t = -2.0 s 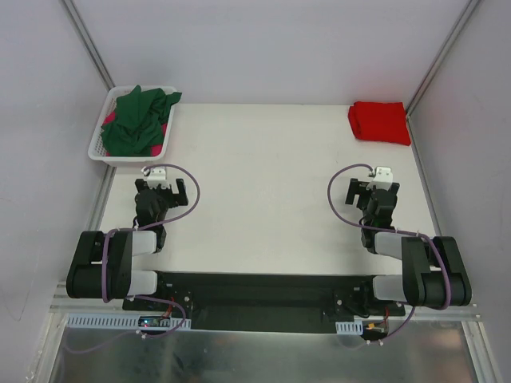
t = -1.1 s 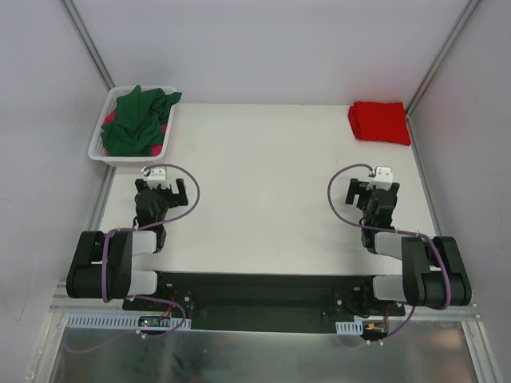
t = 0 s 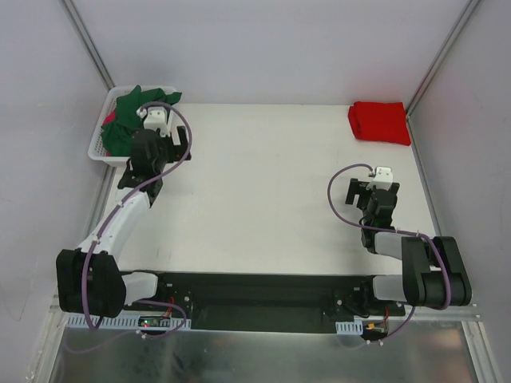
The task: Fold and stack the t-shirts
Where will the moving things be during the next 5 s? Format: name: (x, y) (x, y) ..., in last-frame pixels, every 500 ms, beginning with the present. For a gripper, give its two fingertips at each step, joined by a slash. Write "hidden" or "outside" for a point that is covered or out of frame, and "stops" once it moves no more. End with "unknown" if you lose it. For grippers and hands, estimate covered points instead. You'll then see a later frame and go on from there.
green t-shirt: (137, 122) (137, 122) (137, 122) (137, 122) (137, 122) (137, 122) (138, 122) (138, 122) (139, 122) (138, 117) (134, 106)
left gripper: (137, 130)/(181, 127) (110, 107)/(154, 104) (110, 99)/(153, 95) (112, 101)/(153, 97) (117, 103)/(150, 100) (125, 105)/(144, 104) (131, 107)/(142, 106) (136, 108)/(143, 108) (128, 102)/(134, 102) (112, 87)/(118, 86) (98, 51)/(104, 50)

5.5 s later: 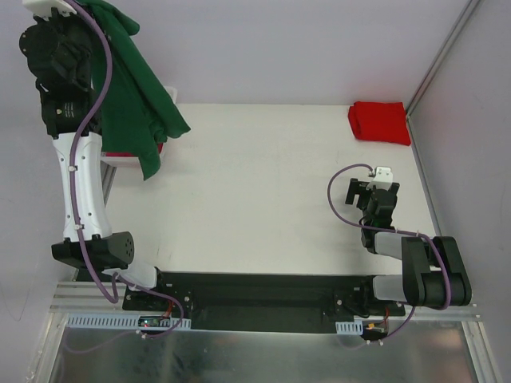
green t-shirt: (130, 93) (147, 84) (169, 94) (194, 126) (231, 156) (280, 187) (264, 227) (260, 243) stops
left gripper: (81, 12)/(88, 10) outside outside outside (225, 108)/(224, 115) (264, 126)/(263, 133) (254, 168)/(253, 175) (254, 186)/(253, 191) stops

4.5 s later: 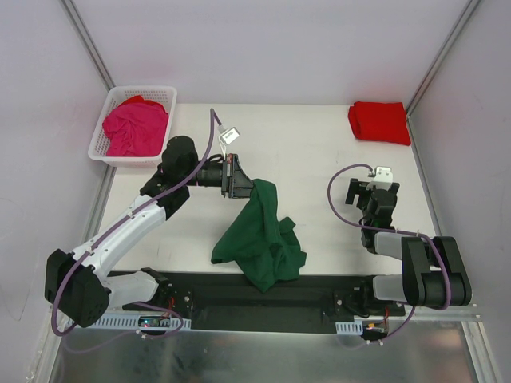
green t-shirt: (260, 243) (260, 243) (260, 243) (273, 250) (283, 256) (283, 256) (283, 256) (283, 256) (283, 256) (283, 256) (284, 251)
left gripper: (257, 184)/(256, 190) (257, 184)/(256, 190) (257, 184)/(256, 190) (248, 170)/(259, 192) (239, 161)/(259, 196) (234, 173)/(249, 207) (231, 182)/(244, 215) (229, 186)/(241, 219) (232, 194)/(241, 226) (252, 218)/(255, 251) (256, 220)/(256, 243)
right gripper: (354, 180)/(396, 184) (354, 180)/(396, 184) (354, 180)/(396, 184) (354, 180)/(396, 184) (354, 180)/(396, 184) (354, 180)/(396, 184) (350, 175)/(394, 177) (341, 169)/(387, 168) (330, 176)/(377, 173) (319, 199)/(367, 194) (324, 200)/(372, 196)

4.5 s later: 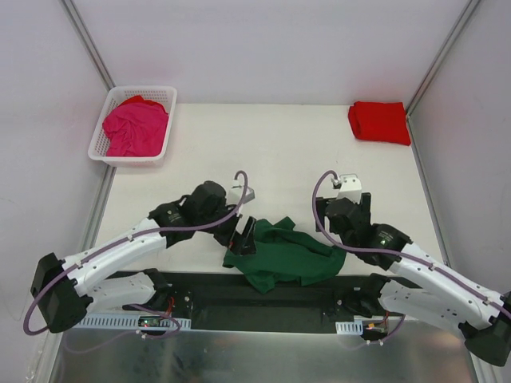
green t-shirt: (283, 256) (284, 251) (284, 246) (273, 228) (261, 202) (255, 201) (252, 204) (251, 205) (252, 205) (251, 206) (256, 208)
left gripper: (252, 218)/(255, 251) (256, 220)/(256, 243) (259, 221)/(257, 234) (251, 208)/(248, 214) (241, 193)/(238, 199) (236, 198)/(233, 203) (232, 204)/(229, 209) stops
right gripper: (319, 199)/(366, 194) (324, 200)/(372, 196) (328, 201)/(377, 199) (329, 202)/(379, 200) (317, 207)/(362, 202) (288, 203)/(328, 194) (285, 206)/(304, 184) (281, 205)/(298, 183) (277, 208)/(294, 186) (284, 208)/(291, 196) (294, 201)/(297, 195)

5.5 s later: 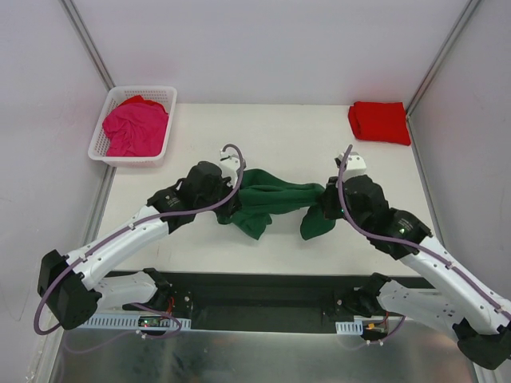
green t-shirt: (272, 203) (280, 218) (287, 232) (287, 234) (283, 229) (278, 224) (272, 217) (264, 211) stops
left gripper: (239, 200)/(236, 207) (241, 200)/(235, 217) (249, 191)/(235, 223) (269, 207)/(257, 230) (269, 212)/(260, 229) (268, 215)/(261, 226) (264, 214)/(258, 222) (258, 208)/(253, 216) stops
right gripper: (321, 200)/(323, 194) (330, 211)/(334, 190) (322, 203)/(365, 193) (325, 203)/(372, 198) (326, 205)/(373, 200) (327, 206)/(373, 202) (324, 212)/(368, 210) (318, 224)/(357, 224) (309, 228)/(348, 229) (304, 233)/(342, 235) (299, 244)/(330, 245)

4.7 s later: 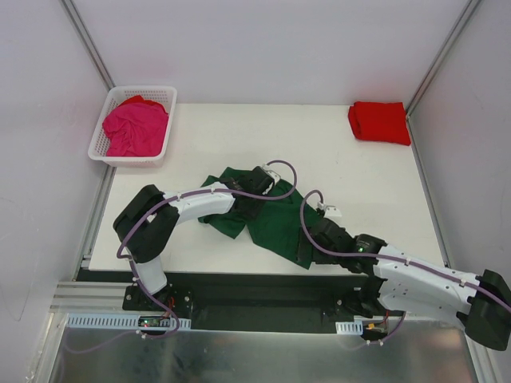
green t-shirt: (264, 211) (264, 211) (264, 211) (263, 210) (262, 210) (258, 210) (246, 203) (243, 196) (240, 194) (254, 196) (268, 199)
left gripper: (258, 208)/(253, 216) (258, 208)/(253, 216) (257, 208)/(253, 216) (257, 208)/(251, 216) (256, 208)/(249, 216) (228, 167)/(260, 187) (196, 164)/(242, 179) (188, 184)/(231, 192) (180, 195)/(224, 201) (186, 203)/(225, 203) (192, 211)/(227, 204)
right gripper: (303, 235)/(339, 237) (296, 249)/(325, 250) (292, 255)/(313, 255) (287, 254)/(300, 255) (279, 254)/(286, 255) (275, 252)/(281, 254) (272, 229)/(277, 231) (275, 190)/(281, 190) (276, 166)/(281, 166) (300, 162)/(304, 164) (324, 158)/(328, 162)

